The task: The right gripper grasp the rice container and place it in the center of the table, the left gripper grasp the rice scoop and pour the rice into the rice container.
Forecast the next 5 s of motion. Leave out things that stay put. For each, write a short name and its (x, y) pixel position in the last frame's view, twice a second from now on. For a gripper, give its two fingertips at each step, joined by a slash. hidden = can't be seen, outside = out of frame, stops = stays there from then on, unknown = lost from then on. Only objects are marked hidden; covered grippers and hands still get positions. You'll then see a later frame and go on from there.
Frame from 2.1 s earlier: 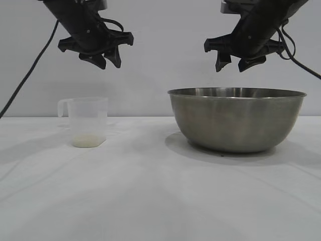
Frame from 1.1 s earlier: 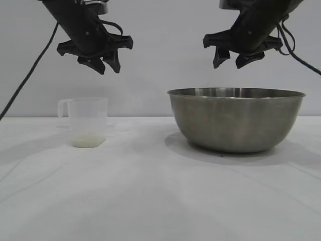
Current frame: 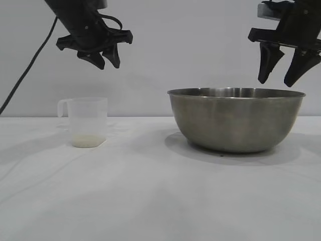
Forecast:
stainless steel bowl: (236, 118) (236, 118) (236, 118) (236, 119) (236, 119) (224, 120) (205, 120) stops
right gripper: (262, 83)/(288, 86) (270, 91)/(297, 96) (281, 104)/(299, 107) (285, 111)/(300, 113) (290, 111)/(296, 112) (278, 110)/(284, 112) (258, 109)/(263, 111) (254, 66)/(273, 70) (250, 22)/(283, 28) (305, 3)/(320, 8) outside

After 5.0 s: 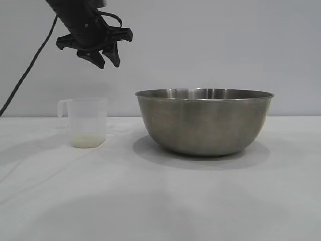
left gripper: (103, 68)/(118, 67) (103, 68)/(118, 67) (103, 68)/(118, 67) (101, 59)/(117, 57) (98, 40)/(114, 38) (84, 21)/(100, 19) (52, 21)/(70, 20) (26, 47)/(46, 45) (21, 69)/(42, 66) (18, 119)/(43, 116) (26, 123)/(50, 118)

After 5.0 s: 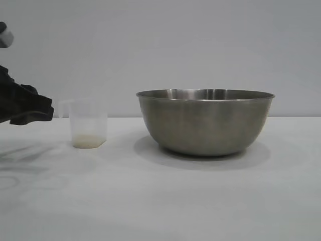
stainless steel bowl: (205, 120) (205, 120) (205, 120) (205, 120) (205, 120) (205, 120) (210, 121) (217, 122) (223, 122) stops
translucent plastic measuring cup: (86, 122) (86, 122) (86, 122) (92, 122) (100, 122) (114, 123) (120, 123) (127, 124) (133, 125) (129, 109) (126, 88)
left gripper: (26, 123)/(50, 118) (36, 123)/(58, 118) (48, 123)/(67, 117) (55, 126)/(74, 119) (64, 129)/(83, 121) (71, 131)/(91, 124) (83, 126)/(101, 119) (98, 120)/(115, 114) (114, 114)/(125, 110) (113, 99)/(118, 96) (111, 77)/(114, 73)

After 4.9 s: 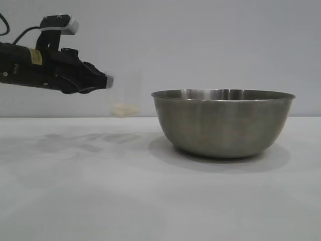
translucent plastic measuring cup: (125, 94) (130, 67) (161, 54) (174, 67) (183, 79) (190, 65) (188, 48) (148, 46) (113, 59) (75, 83) (53, 101)
left gripper: (109, 84)/(112, 81) (118, 52)/(121, 48) (154, 34)/(158, 30) (178, 45)/(182, 42) (199, 60)/(203, 56) (210, 45)/(214, 40) (205, 28)/(209, 23) (153, 26)/(157, 24) (107, 46)/(111, 43) (63, 74)/(68, 72) (33, 91)/(37, 89)

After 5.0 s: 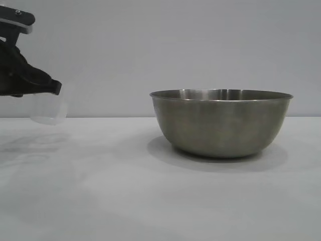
translucent plastic measuring cup: (52, 102) (36, 109) (35, 127) stops
left gripper: (30, 92)/(35, 90) (15, 98)/(19, 96) (13, 115)/(19, 112) (10, 122)/(21, 117) (0, 135)/(10, 132) (0, 127)/(6, 124) outside outside outside outside outside

